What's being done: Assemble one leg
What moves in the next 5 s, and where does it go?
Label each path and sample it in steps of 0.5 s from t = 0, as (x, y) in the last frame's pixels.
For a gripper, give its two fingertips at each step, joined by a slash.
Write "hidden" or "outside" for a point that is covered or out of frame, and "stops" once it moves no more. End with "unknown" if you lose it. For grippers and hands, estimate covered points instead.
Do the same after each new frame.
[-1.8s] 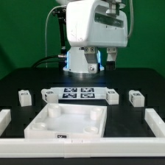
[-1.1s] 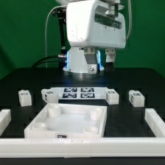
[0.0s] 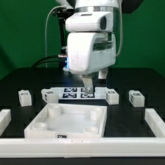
white square tabletop: (69, 122) (69, 122) (69, 122) (69, 122) (69, 122) (69, 123) (70, 123) (81, 123) (104, 124) (111, 124) (112, 124)
gripper: (91, 93)/(100, 88) (90, 104)/(92, 95) (88, 104)/(91, 95) (76, 113)/(78, 103) (68, 117)/(72, 107) (69, 113)/(70, 111) (69, 112)/(70, 112) (71, 113)/(71, 112) (95, 115)/(95, 114) (101, 115)/(101, 114) (101, 118)/(100, 111)

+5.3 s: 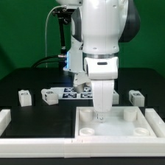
gripper: (101, 120)/(100, 109) (102, 116)/(102, 106) (106, 100)/(108, 92) (100, 98)/(115, 92) (109, 93)/(132, 91) (127, 90)/(150, 88) (122, 89)/(144, 88) (123, 89)/(145, 88) (128, 92)/(150, 92) (127, 96)/(149, 96) (129, 97)/(142, 97)

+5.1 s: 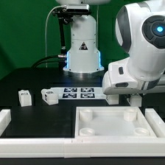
white table leg with tags: (135, 98) (137, 92) (139, 85) (141, 78) (140, 82) (138, 85) (138, 88) (141, 92) (146, 97) (151, 106) (146, 113)
gripper: (130, 97)/(140, 97) (130, 97)/(140, 97) (132, 76)/(142, 76) (137, 76)/(147, 76) (134, 81)/(144, 80) (131, 77)/(142, 76) (133, 87)/(144, 86) (134, 90)/(146, 89) (140, 92)/(152, 90) (142, 102)/(156, 101) (138, 107)/(151, 106)

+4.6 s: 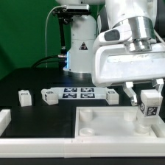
white square tabletop: (112, 124) (112, 124) (111, 124) (111, 124) (111, 124) (111, 124) (111, 124) (111, 124) (111, 124) (111, 124) (117, 123)
white table leg with tags: (149, 110) (146, 113) (144, 115) (140, 115) (139, 115) (139, 115) (139, 115) (139, 115) (141, 115) (142, 115) (145, 115)
gripper: (141, 104)/(154, 103) (137, 109)/(150, 108) (135, 111)/(148, 110) (131, 112)/(152, 110) (127, 113)/(156, 110) (126, 111)/(156, 108) (121, 112)/(152, 108) (124, 113)/(154, 106) (128, 116)/(154, 110) (134, 115)/(148, 112) (138, 113)/(153, 113)

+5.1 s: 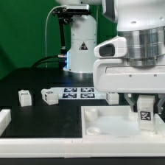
white table leg with tags: (146, 114) (148, 115) (148, 115) (148, 115) (148, 115) (150, 115) (149, 115) (149, 115) stops
gripper: (139, 113)/(154, 113) (144, 111)/(154, 115) (144, 109)/(157, 116) (138, 111)/outside (135, 114)/outside (141, 114)/(161, 110) (143, 113)/(158, 112) (142, 111)/(154, 115) (146, 111)/(152, 115) (140, 110)/(163, 117) (134, 113)/outside

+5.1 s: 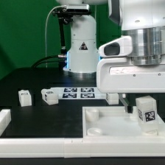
gripper: (133, 113)/outside (134, 115)/(164, 111) (142, 114)/(156, 113) (142, 113)/(156, 115) (146, 112)/(155, 116) (143, 111)/(160, 118) (137, 111)/outside (136, 110)/outside (142, 111)/(160, 109) (144, 111)/(159, 110) (143, 109)/(156, 112)

